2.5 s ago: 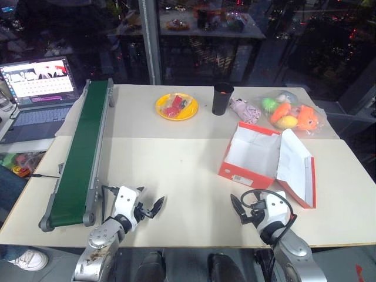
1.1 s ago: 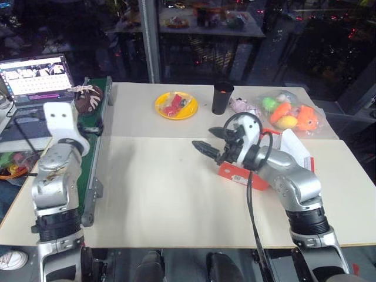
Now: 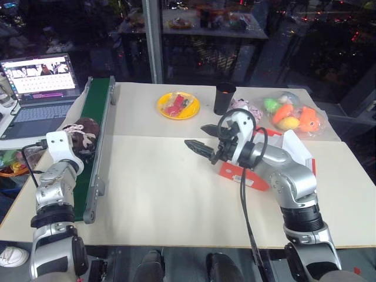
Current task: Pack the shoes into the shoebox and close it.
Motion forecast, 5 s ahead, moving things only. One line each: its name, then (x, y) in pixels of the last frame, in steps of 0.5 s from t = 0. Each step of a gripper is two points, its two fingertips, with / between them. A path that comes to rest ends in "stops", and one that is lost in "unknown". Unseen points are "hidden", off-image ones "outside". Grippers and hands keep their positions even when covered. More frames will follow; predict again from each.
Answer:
brown shoe with pink laces: (82, 139) (140, 61) (198, 78) (214, 88) (228, 92) (269, 143) (268, 160) (263, 162) hidden (263, 162) (263, 162)
brown shoe with pink laces: hidden hidden hidden hidden hidden hidden hidden (70, 58) (94, 81) (88, 96) (84, 111)
left gripper: (72, 138)/(92, 144) (130, 68)/(154, 75) (189, 88)/(207, 97) (203, 97)/(223, 107) (200, 97)/(221, 107) (180, 105)/(200, 115) (182, 112)/(202, 119) (158, 112)/(180, 119) (96, 130)/(127, 132) (73, 135)/(107, 136) (61, 116)/(89, 119)
right gripper: (184, 141)/(200, 127) (196, 97)/(204, 99) (229, 69)/(232, 90) (229, 70)/(233, 84) (243, 80)/(247, 89) (278, 127)/(284, 120) (274, 152)/(278, 144) (257, 125)/(276, 116) (190, 151)/(205, 139) (187, 156)/(201, 142) (183, 150)/(198, 137)

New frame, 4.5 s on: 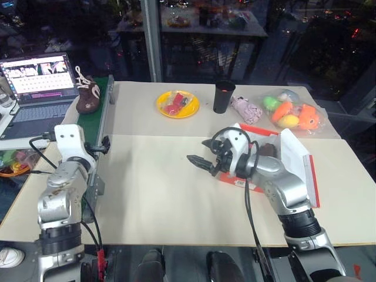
brown shoe with pink laces: (263, 162) (263, 162) (263, 162) (263, 162) (263, 162) (263, 162) (263, 162) (264, 163) (265, 164) (266, 166) (269, 170)
brown shoe with pink laces: (88, 96) (84, 111) (98, 105) (117, 94) (137, 82) (204, 78) (228, 79) (234, 96) (242, 124) (250, 152) (248, 167)
left gripper: (73, 135)/(107, 136) (61, 116)/(89, 119) (81, 104)/(105, 106) (104, 92)/(124, 92) (126, 79)/(143, 79) (196, 71)/(207, 73) (223, 73)/(232, 76) (213, 76)/(225, 78) (191, 78)/(208, 81) (169, 81)/(192, 83) (164, 84)/(188, 86)
right gripper: (187, 156)/(201, 142) (183, 150)/(198, 137) (186, 136)/(202, 126) (191, 118)/(208, 112) (196, 100)/(213, 99) (223, 76)/(229, 87) (235, 70)/(238, 82) (239, 88)/(242, 95) (246, 117)/(250, 118) (252, 146)/(258, 142) (245, 163)/(254, 151)

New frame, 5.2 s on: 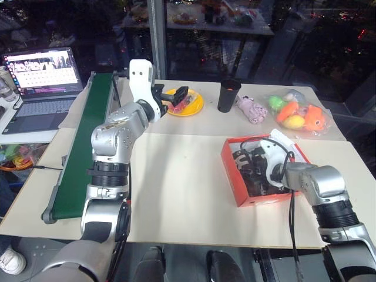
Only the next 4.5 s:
red shoebox with hinged lid: (269, 169) (269, 169) (269, 169) (270, 169) (275, 165) (272, 161) (257, 166) (258, 170) stops
left gripper: (164, 85)/(187, 87) (186, 112)/(201, 126) (200, 134)/(207, 156) (192, 135)/(198, 158) (187, 136)/(194, 159) (189, 137)/(196, 159) (189, 139)/(196, 160) (186, 144)/(195, 165) (187, 158)/(198, 180) (175, 167)/(190, 184)
right gripper: (240, 169)/(251, 153) (275, 176)/(286, 174) (302, 188)/(310, 193) (301, 199)/(306, 196) (311, 197)/(316, 188) (319, 166)/(326, 166) (279, 144)/(286, 155) (235, 156)/(242, 160) (262, 159)/(282, 153) (278, 192)/(303, 192)

